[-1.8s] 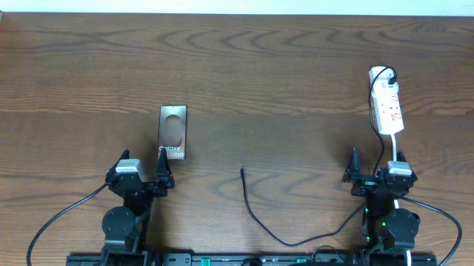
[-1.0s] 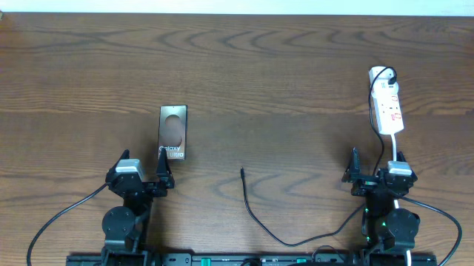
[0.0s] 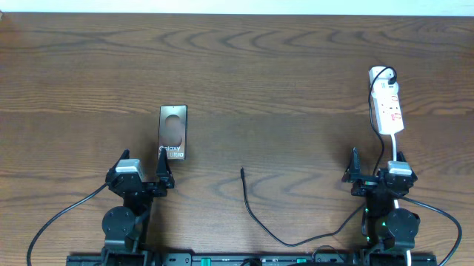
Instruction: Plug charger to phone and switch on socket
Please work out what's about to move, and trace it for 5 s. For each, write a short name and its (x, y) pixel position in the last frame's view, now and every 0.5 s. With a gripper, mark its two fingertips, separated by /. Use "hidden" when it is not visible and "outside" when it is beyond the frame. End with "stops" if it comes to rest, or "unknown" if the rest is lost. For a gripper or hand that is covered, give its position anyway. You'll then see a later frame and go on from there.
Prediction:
robot's left gripper: (129, 151)/(163, 151) (129, 151)/(163, 151) (129, 151)/(163, 151) (129, 151)/(163, 151) (129, 151)/(163, 151) (129, 151)/(163, 151) (129, 151)/(163, 151) (129, 151)/(163, 151) (125, 149)/(160, 148) (120, 112)/(158, 112) (139, 101)/(172, 102)

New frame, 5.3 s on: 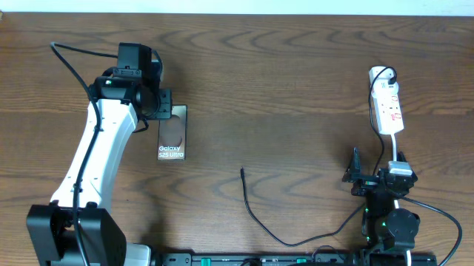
robot's left gripper: (150, 107)/(168, 107) (141, 113)/(178, 114) (150, 128)/(183, 128) (153, 129)/(186, 129) (154, 127)/(186, 126) (155, 134)/(187, 134) stops

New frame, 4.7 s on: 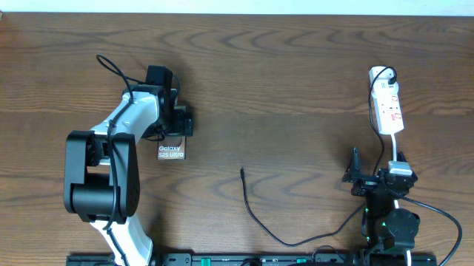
Galaxy S25 Ultra phone: (173, 132) (173, 132) (173, 132) (172, 132) (170, 132) (170, 132) (170, 132) (176, 131) (184, 130) (195, 123) (211, 106)
robot's left gripper: (155, 132)/(187, 132) (155, 133)/(187, 133) (155, 133)/(187, 133) (156, 133)/(186, 133) (158, 132)/(183, 132) (159, 132)/(183, 132) (159, 132)/(183, 132) (159, 135)/(183, 135) (158, 130)/(183, 130) (199, 121)/(218, 113) (225, 99)/(232, 78)

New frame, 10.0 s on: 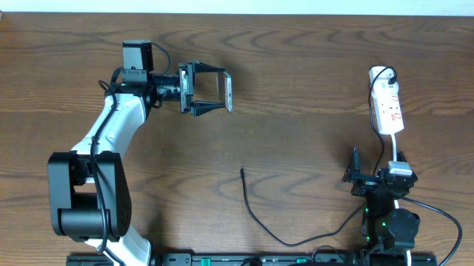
Galaxy S25 Ultra phone: (225, 89) (225, 89) (225, 89) (224, 88) (223, 87) (223, 87) (222, 86) (224, 86) (222, 96) (220, 105) (228, 110)
robot's left gripper: (224, 101)/(224, 71) (224, 101)/(224, 71) (224, 100)/(224, 71) (223, 99)/(223, 71) (222, 98)/(222, 70) (221, 97)/(222, 69) (221, 97)/(221, 69) (222, 97)/(223, 69) (225, 99)/(227, 72) (220, 117)/(224, 90) (225, 121)/(232, 96)
robot's right gripper: (356, 149)/(398, 153) (356, 149)/(398, 153) (356, 149)/(398, 153) (356, 149)/(398, 153) (356, 149)/(398, 153) (356, 149)/(398, 153) (345, 146)/(383, 143) (329, 122)/(360, 118) (277, 106)/(292, 105) (259, 117)/(277, 111) (248, 121)/(267, 112)

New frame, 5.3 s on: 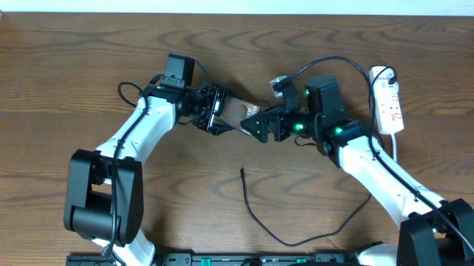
Galaxy S25 Ultra phone: (233, 112) (236, 114) (243, 114) (248, 115) (248, 115) (248, 115) (250, 116) (252, 117) (255, 119) (255, 104) (255, 84)
robot's left gripper: (232, 124)/(239, 99) (235, 125)/(243, 100) (241, 126)/(249, 101) (247, 126)/(255, 100) (247, 126)/(255, 100) (247, 126)/(255, 100) (250, 127)/(258, 102) (250, 128)/(258, 102) (251, 122)/(260, 92) (241, 108)/(249, 77) (241, 79)/(247, 52)
robot's right gripper: (242, 124)/(264, 113) (242, 116)/(266, 113) (242, 118)/(257, 116) (244, 119)/(256, 117) (247, 119)/(257, 118) (251, 119)/(259, 118) (251, 119)/(258, 119) (255, 119)/(257, 119) (256, 125)/(256, 125) (292, 108)/(292, 109) (282, 67)/(282, 67)

